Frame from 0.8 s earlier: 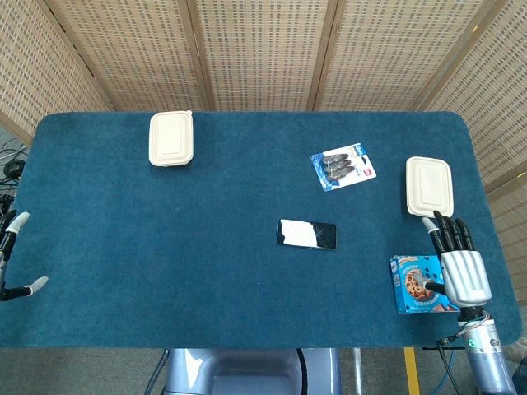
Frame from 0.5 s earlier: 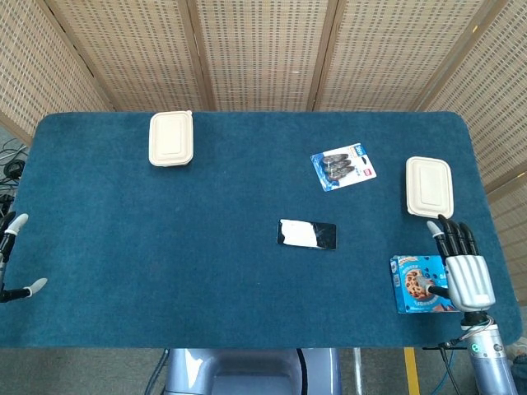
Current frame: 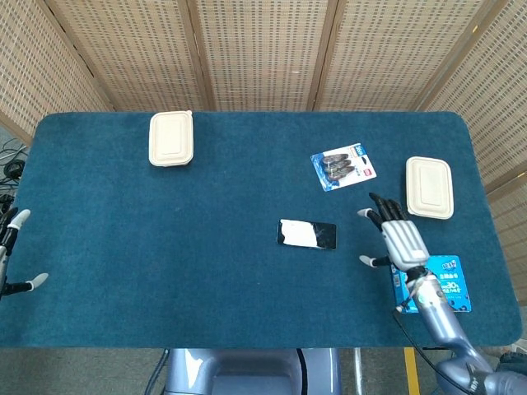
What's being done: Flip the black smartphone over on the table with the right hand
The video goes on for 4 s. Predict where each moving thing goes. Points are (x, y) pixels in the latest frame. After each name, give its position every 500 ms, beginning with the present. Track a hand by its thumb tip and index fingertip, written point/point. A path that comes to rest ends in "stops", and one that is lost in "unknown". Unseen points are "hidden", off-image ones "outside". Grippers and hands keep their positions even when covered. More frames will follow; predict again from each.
black smartphone with light blue back: (306, 235) (306, 235) (306, 235) (306, 235) (306, 235) (297, 235) (287, 233) (306, 229) (337, 225)
right robot hand: (361, 258)/(359, 213) (310, 249)/(308, 212) (289, 247)/(287, 213) (290, 248)/(288, 217) (290, 248)/(289, 219) (283, 250)/(281, 218) (281, 248)/(280, 214) (324, 244)/(329, 204) (379, 241)/(390, 194)

